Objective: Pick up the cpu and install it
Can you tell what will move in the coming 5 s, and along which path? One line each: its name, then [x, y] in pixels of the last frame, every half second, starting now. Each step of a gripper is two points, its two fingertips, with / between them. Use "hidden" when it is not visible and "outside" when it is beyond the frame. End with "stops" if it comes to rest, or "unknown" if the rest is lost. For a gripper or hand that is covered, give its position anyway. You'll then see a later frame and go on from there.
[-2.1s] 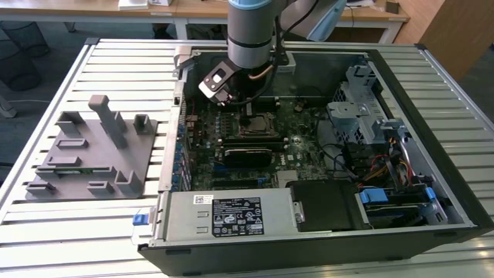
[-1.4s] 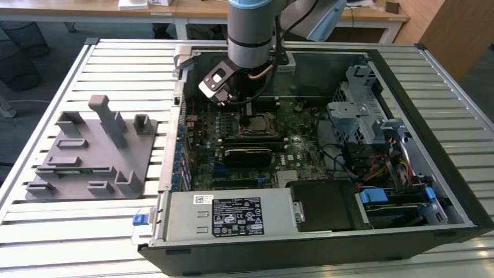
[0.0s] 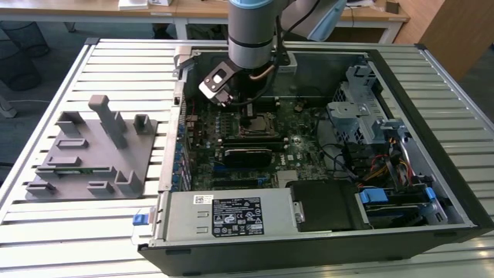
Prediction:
gripper: [244, 127]/[244, 127] [248, 127]/[248, 127] [253, 127]/[253, 127] [255, 127]/[255, 127] [257, 127]/[257, 127] stops

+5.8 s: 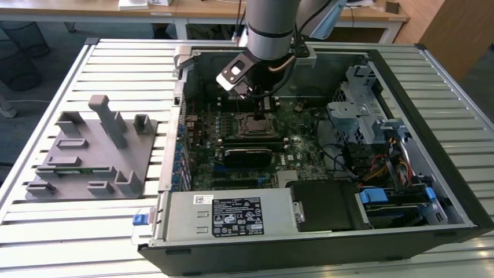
gripper: [258, 122]/[258, 122] [258, 121]/[258, 121] [258, 119]/[258, 119] [258, 117]/[258, 117] [259, 115]/[259, 115] stops

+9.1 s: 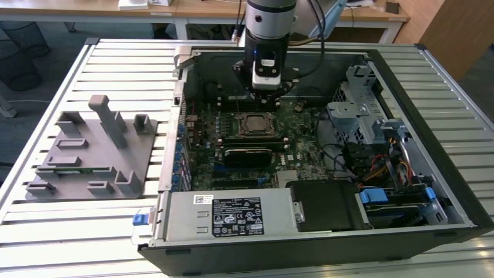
gripper: [258, 112]/[258, 112] [258, 112]/[258, 112] [258, 112]/[258, 112] [259, 112]/[258, 112] [259, 113]/[258, 113] [258, 113]/[258, 113] [251, 113]/[251, 113] [241, 113]/[241, 113] [240, 113]/[240, 113] [239, 114]/[239, 114] [232, 113]/[232, 113]

